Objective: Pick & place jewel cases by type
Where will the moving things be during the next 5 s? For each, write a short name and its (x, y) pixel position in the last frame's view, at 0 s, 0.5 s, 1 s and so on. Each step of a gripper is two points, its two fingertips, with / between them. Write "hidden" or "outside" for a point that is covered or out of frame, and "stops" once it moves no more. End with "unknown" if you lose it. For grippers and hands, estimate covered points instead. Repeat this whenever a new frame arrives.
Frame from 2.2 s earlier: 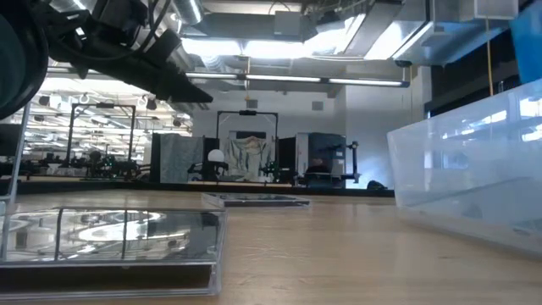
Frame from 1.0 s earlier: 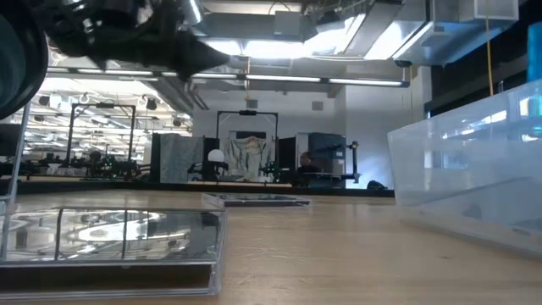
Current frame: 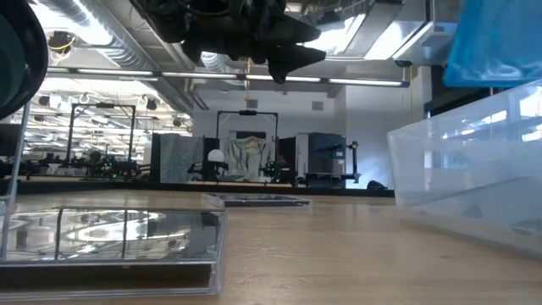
translucent blue disc case: (517, 30) (508, 27) (503, 24) (479, 18) (467, 22) (461, 29) (458, 37) (453, 43) (444, 44) (428, 52) (390, 77)
robot's left gripper: (324, 54)/(319, 35) (328, 48)/(322, 30) (333, 45)/(331, 28) (366, 28)/(354, 2) (385, 23)/(380, 4) (381, 31)/(379, 13) (381, 35)/(381, 20) (376, 44)/(374, 27) (375, 49)/(373, 34) (373, 46)/(372, 44) (349, 90)/(349, 90)
robot's right gripper: outside outside outside outside (496, 1)/(494, 4) (504, 12)/(502, 15) (490, 33)/(489, 36) (474, 34)/(473, 36) (459, 38)/(457, 40) (440, 29)/(437, 34) (437, 32)/(437, 45)

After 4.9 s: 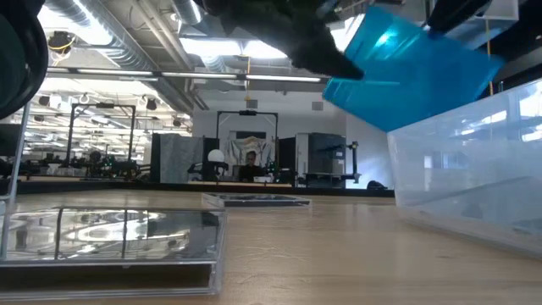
translucent blue disc case: (408, 75) (315, 86) (297, 65) (284, 54) (296, 53) (320, 47) (322, 46) (330, 40) (331, 37) (335, 37) (346, 46)
robot's left gripper: (359, 77)/(359, 77) (299, 77)/(299, 81) (298, 53)/(298, 57) (269, 46)/(269, 50) (277, 49)/(277, 54) (298, 36)/(297, 41) (299, 34)/(298, 38) (305, 28)/(304, 33) (311, 25)/(310, 30) (321, 28)/(317, 41) (334, 33)/(328, 55)
robot's right gripper: (437, 28)/(435, 41) (398, 36)/(416, 41) (362, 75)/(378, 89) (350, 55)/(352, 81) (360, 63)/(364, 87) (358, 17)/(352, 51) (350, 28)/(348, 62) (351, 34)/(349, 54) (351, 38)/(350, 50) (351, 39)/(349, 50) (350, 40)/(350, 45)

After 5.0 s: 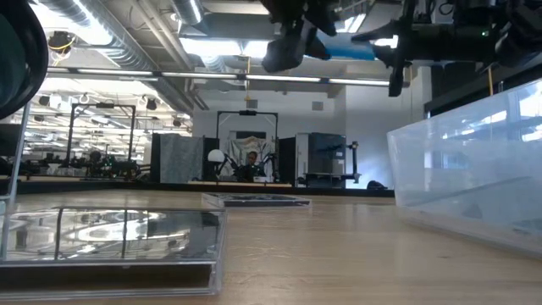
translucent blue disc case: (346, 46) (335, 41) (390, 25) (536, 55) hidden hidden hidden hidden hidden hidden hidden
robot's left gripper: (334, 33)/(328, 55) (328, 29)/(319, 26) (298, 41)/(298, 32) (286, 56)/(287, 48) (286, 57)/(287, 49) (286, 58)/(287, 50) (286, 57)/(287, 49) (286, 60)/(287, 51) (286, 60)/(286, 51) (285, 63)/(286, 55) (273, 99)/(273, 92)
robot's right gripper: (350, 40)/(350, 45) (355, 28)/(355, 32) (390, 5)/(390, 10) outside outside outside outside outside outside outside (428, 40)/(442, 49)

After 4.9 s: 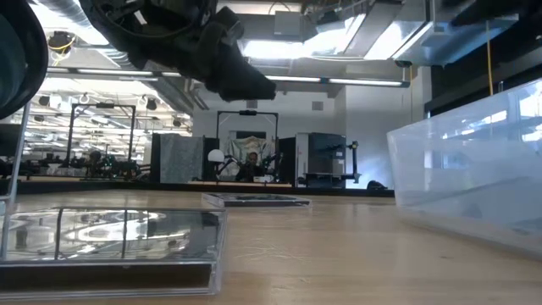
robot's left gripper: (275, 95)/(275, 88) (267, 110)/(267, 103) (236, 143)/(240, 145) (218, 162)/(216, 167) (204, 174)/(195, 177) (200, 196)/(193, 200) (206, 198)/(197, 199) (211, 205)/(203, 205) (208, 208)/(200, 207) (212, 207)/(208, 206) (214, 207)/(207, 209)
robot's right gripper: (444, 11)/(453, 27) (367, 107)/(379, 108) (328, 113)/(329, 119) (309, 131)/(310, 135) (299, 181)/(298, 183) (310, 193)/(306, 192) (314, 200)/(312, 198) (318, 216)/(315, 211) (327, 221)/(320, 215) (326, 219)/(318, 213) (325, 218)/(316, 213)

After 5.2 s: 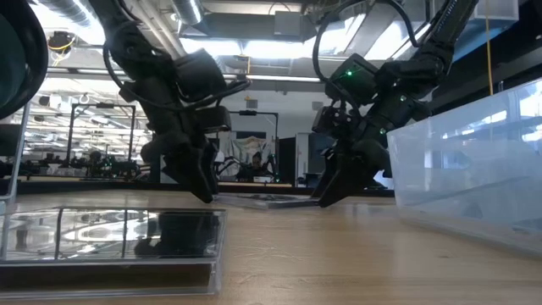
clear jewel case with black tray: (265, 201) (265, 194) (267, 189) (269, 184) (271, 179) (274, 177) (276, 175) (281, 171) (288, 167) (291, 161) (293, 158)
robot's left gripper: (216, 203)/(208, 206) (221, 183)/(213, 186) (222, 181)/(213, 183) (230, 158)/(222, 158) (231, 157)/(224, 157) (235, 154)/(227, 156) (237, 152)/(230, 153) (245, 144)/(237, 146) (254, 132)/(246, 133) (266, 114)/(256, 114) (268, 111)/(256, 124)
robot's right gripper: (322, 216)/(315, 212) (322, 216)/(314, 212) (322, 216)/(314, 211) (321, 215)/(313, 211) (326, 218)/(317, 213) (330, 221)/(323, 217) (330, 219)/(321, 217) (333, 220)/(322, 218) (330, 218)/(317, 214) (322, 214)/(310, 210) (318, 211)/(306, 206)

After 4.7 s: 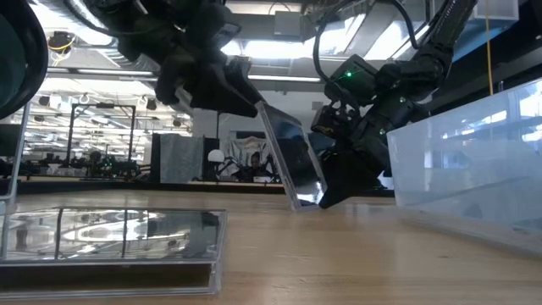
clear jewel case with black tray: (292, 158) (294, 158) (292, 158) (291, 158) (290, 158) (290, 158) (291, 156) (292, 155) (293, 156) (298, 141) (315, 106)
robot's left gripper: (267, 110)/(255, 114) (275, 113)/(262, 129) (286, 101)/(274, 121) (281, 109)/(266, 132) (278, 114)/(270, 125) (277, 112)/(270, 123) (276, 112)/(269, 123) (274, 112)/(268, 121) (263, 123)/(259, 128) (263, 121)/(259, 126) (278, 90)/(275, 96)
robot's right gripper: (321, 214)/(309, 209) (315, 209)/(304, 205) (315, 209)/(304, 204) (315, 209)/(304, 204) (315, 209)/(304, 204) (326, 216)/(314, 212) (334, 222)/(322, 218) (338, 225)/(329, 221) (339, 224)/(332, 219) (376, 200)/(377, 193) (383, 152)/(379, 153)

